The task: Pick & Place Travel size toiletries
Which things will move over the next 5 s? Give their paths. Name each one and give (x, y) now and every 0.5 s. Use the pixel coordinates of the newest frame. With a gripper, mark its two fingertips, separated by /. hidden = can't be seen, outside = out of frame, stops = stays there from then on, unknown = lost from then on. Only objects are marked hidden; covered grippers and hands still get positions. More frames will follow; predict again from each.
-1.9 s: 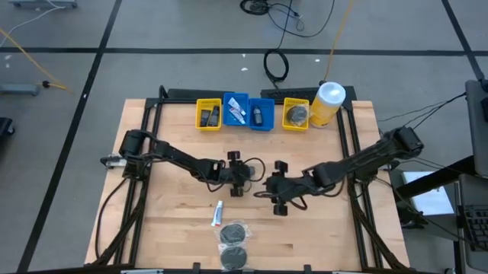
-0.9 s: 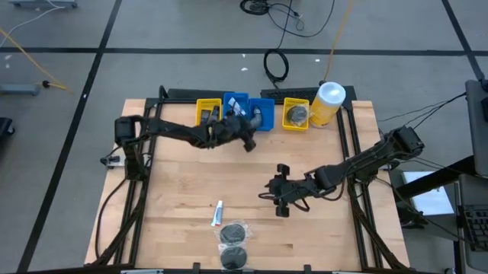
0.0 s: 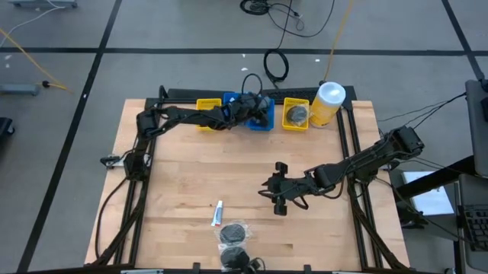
robot's left gripper: (263, 102)/(269, 107) (261, 99)/(268, 103) (261, 100)/(269, 104) (261, 100)/(269, 104) (260, 100)/(270, 106) (259, 103)/(269, 111) (249, 134)/(256, 145) (242, 169)/(246, 184) (224, 189)/(232, 203) (214, 195)/(225, 205) (218, 200)/(228, 208)

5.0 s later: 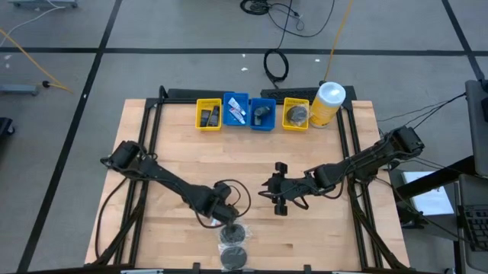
small toothpaste tube: (217, 214) (217, 214) (218, 214) (218, 211) (216, 206) hidden hidden hidden hidden (236, 114) (236, 115)
robot's left gripper: (218, 200)/(228, 208) (217, 198)/(227, 206) (217, 200)/(227, 208) (222, 202)/(225, 205) (223, 199)/(225, 200) (224, 177)/(226, 179) (226, 138)/(228, 140) (234, 111)/(236, 112) (240, 98)/(242, 99) (240, 99)/(244, 102) (241, 106)/(245, 109)

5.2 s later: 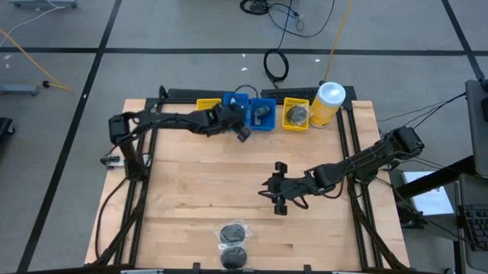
plastic-wrapped black disc: (233, 234) (233, 234) (233, 234) (235, 234) (238, 235) (242, 230) (245, 226) (246, 225) (246, 220) (250, 198) (262, 165)
robot's left gripper: (240, 116)/(244, 120) (236, 163)/(237, 169) (229, 204)/(229, 210) (225, 228)/(224, 235) (226, 232)/(226, 237) (230, 222)/(230, 227) (233, 219)/(233, 224) (234, 218)/(234, 224) (233, 215)/(234, 220) (233, 203)/(234, 209) (233, 199)/(235, 205)
robot's right gripper: (262, 194)/(262, 185) (262, 199)/(262, 190) (255, 211)/(254, 202) (255, 218)/(253, 209) (255, 218)/(253, 209) (258, 217)/(256, 209) (255, 217)/(254, 209) (251, 217)/(251, 212) (253, 216)/(253, 216) (260, 196)/(260, 196) (270, 165)/(270, 165)

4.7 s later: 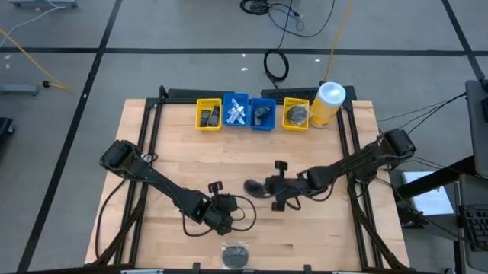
plastic-wrapped black disc: (255, 188) (265, 153) (281, 130) (293, 113) (298, 105) (301, 102) (300, 105) (299, 108) (299, 111) stops
robot's left gripper: (233, 202)/(234, 208) (233, 198)/(235, 204) (233, 197)/(235, 203) (233, 195)/(234, 200) (233, 194)/(234, 200) (233, 194)/(234, 200) (233, 194)/(234, 200) (233, 194)/(234, 200) (232, 198)/(234, 204) (226, 236)/(225, 242) (224, 247)/(224, 253)
robot's right gripper: (263, 186)/(263, 186) (275, 154)/(275, 154) (290, 130)/(290, 130) (301, 114)/(301, 114) (304, 110)/(304, 110) (308, 108)/(308, 108) (306, 111)/(306, 111) (305, 111)/(308, 110) (293, 118)/(299, 114) (281, 135)/(285, 130) (280, 137)/(284, 132)

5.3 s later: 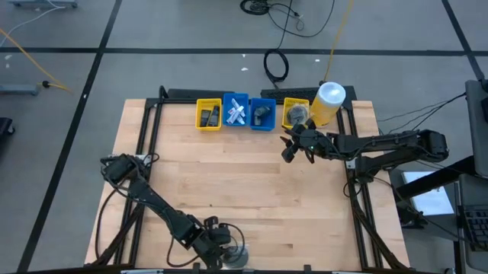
plastic-wrapped black disc: (235, 256) (243, 244) (250, 232) (258, 219) (260, 215) stops
robot's left gripper: (226, 245)/(227, 251) (233, 242)/(233, 247) (240, 227)/(240, 233) (247, 220)/(248, 225) (249, 215)/(250, 221) stops
robot's right gripper: (280, 137)/(284, 132) (277, 146)/(280, 141) (279, 183)/(279, 177) (279, 202)/(277, 195) (278, 207)/(277, 200) (274, 208)/(273, 202) (270, 209)/(269, 202) (270, 208)/(269, 202) (270, 213)/(269, 206) stops

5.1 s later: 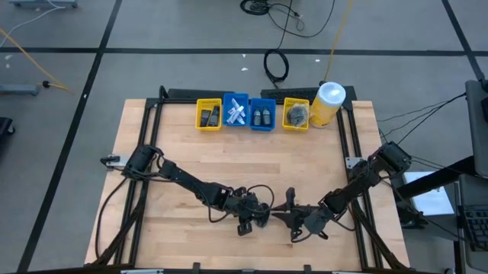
plastic-wrapped black disc: (261, 215) (261, 215) (272, 183) (283, 148) (292, 122) (296, 115) stops
robot's left gripper: (252, 214)/(252, 219) (254, 214)/(255, 219) (251, 201)/(252, 207) (251, 204)/(252, 210) (252, 204)/(253, 210) (253, 204)/(253, 210) (253, 204)/(253, 210) (252, 204)/(253, 210) (252, 204)/(253, 210) (253, 199)/(254, 205) (243, 176)/(244, 183)
robot's right gripper: (271, 214)/(270, 210) (271, 212)/(271, 212) (276, 192)/(276, 192) (288, 147)/(288, 147) (298, 119)/(298, 119) (300, 109)/(300, 109) (297, 111)/(297, 111) (297, 113)/(298, 113) (296, 119)/(300, 112) (290, 132)/(296, 122) (285, 157)/(288, 146)

